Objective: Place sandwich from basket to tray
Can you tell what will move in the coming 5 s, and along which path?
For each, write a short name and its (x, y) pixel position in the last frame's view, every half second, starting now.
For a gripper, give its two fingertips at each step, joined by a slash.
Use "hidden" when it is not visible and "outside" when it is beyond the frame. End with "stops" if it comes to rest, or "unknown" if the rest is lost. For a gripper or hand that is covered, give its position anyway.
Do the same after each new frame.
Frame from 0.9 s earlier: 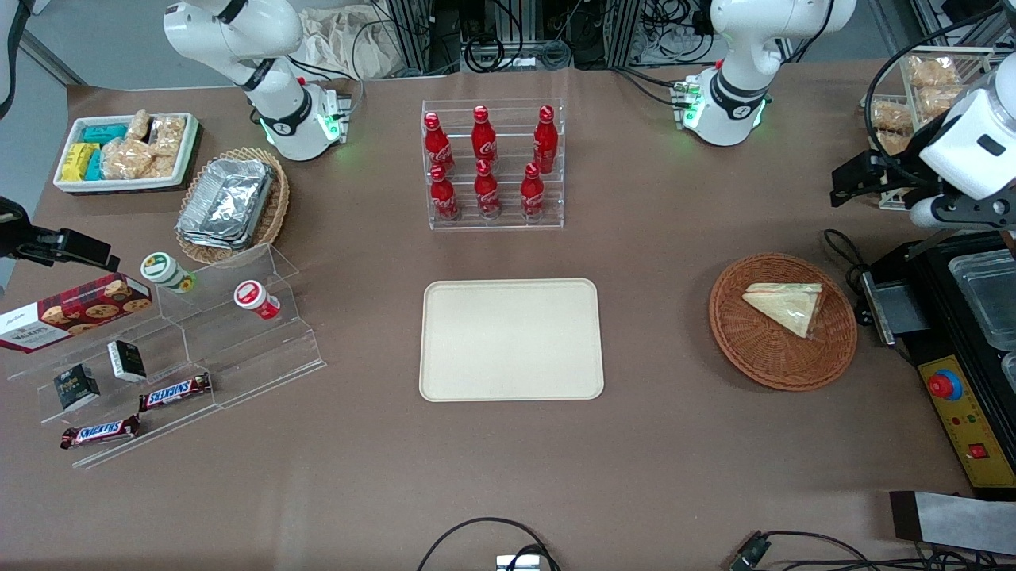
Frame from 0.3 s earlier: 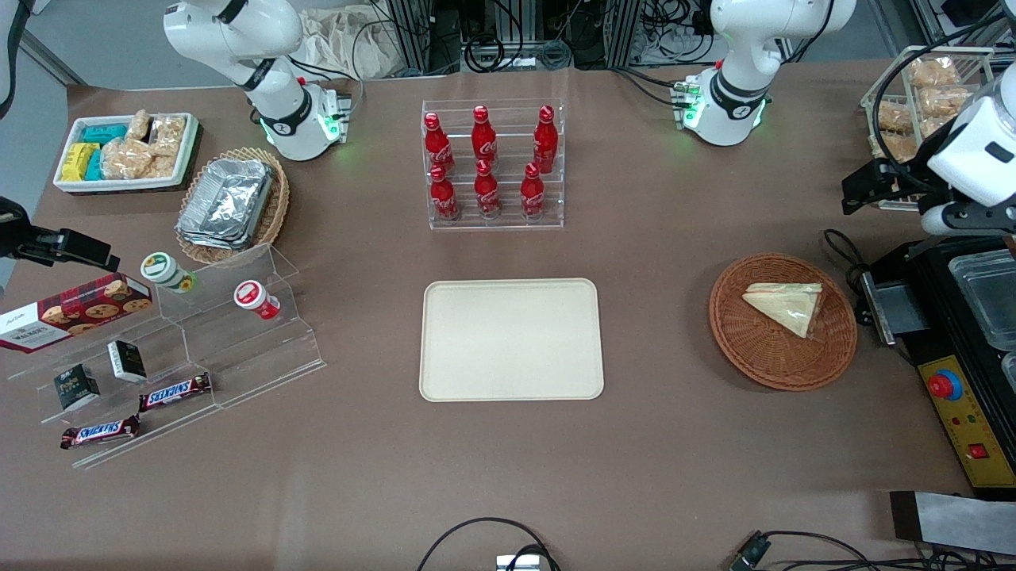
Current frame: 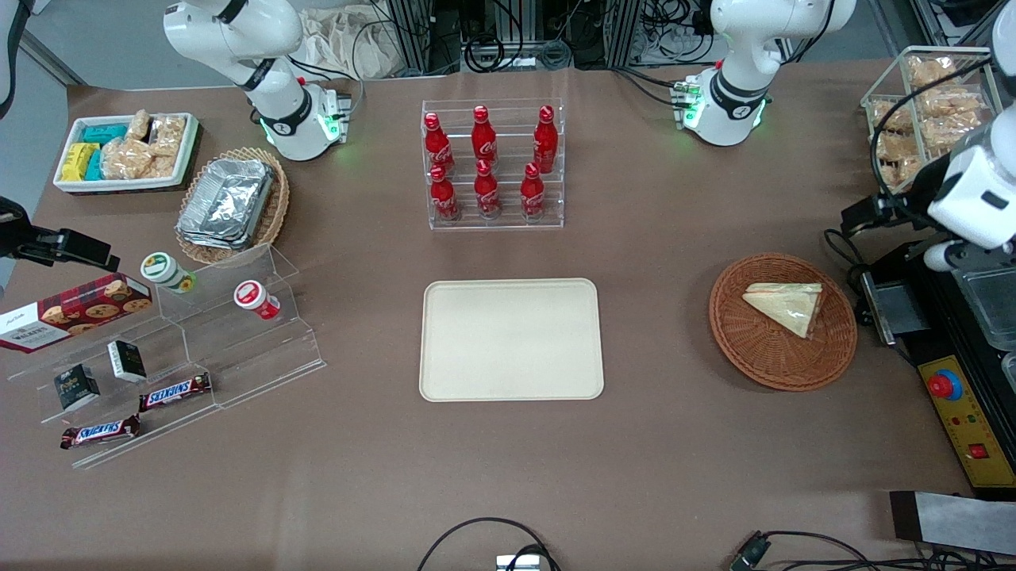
wrapped triangular sandwich: (789, 303) (789, 303) (789, 303) (789, 303) (789, 303) (787, 301) (782, 295) (777, 289) (747, 282) (695, 278) (630, 291)
gripper: (846, 234)/(909, 225) (837, 287)/(881, 259) (815, 296)/(846, 266) (809, 299)/(833, 269) (801, 307)/(823, 278) (798, 309)/(813, 287) (801, 305)/(806, 298) (790, 292)/(797, 289) (761, 278)/(770, 278) (698, 270)/(707, 271) (632, 283)/(640, 283)

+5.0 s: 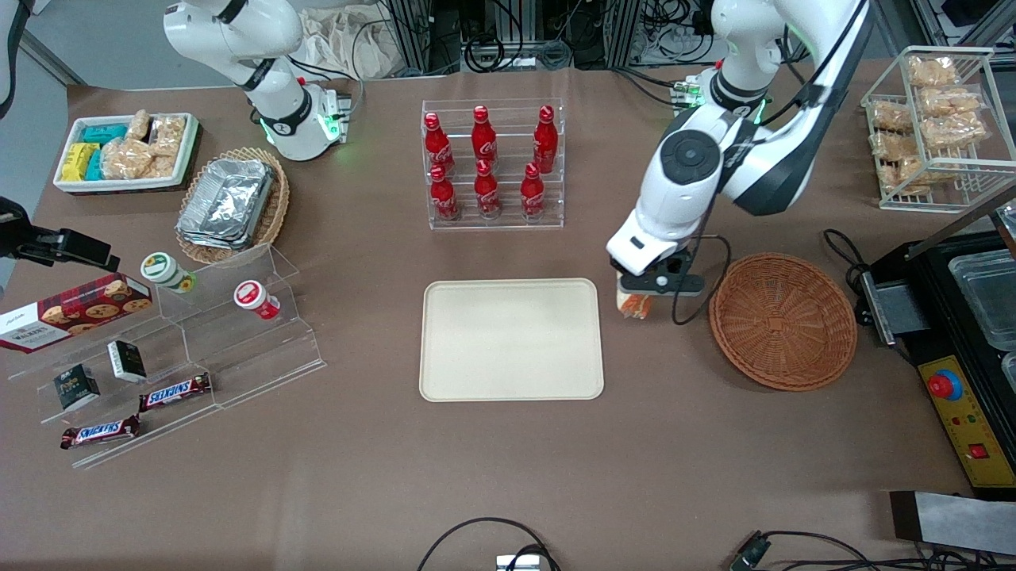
wrapped triangular sandwich: (635, 289) (586, 309) (563, 318) stops
gripper: (638, 281)/(646, 281) (584, 307)/(592, 307) (561, 320)/(568, 320) (553, 322)/(570, 323) (547, 334)/(591, 334) (564, 348)/(612, 341) (620, 361)/(673, 351) (682, 364)/(738, 354) (742, 345)/(801, 337) (803, 330)/(864, 325) (822, 294)/(885, 290)

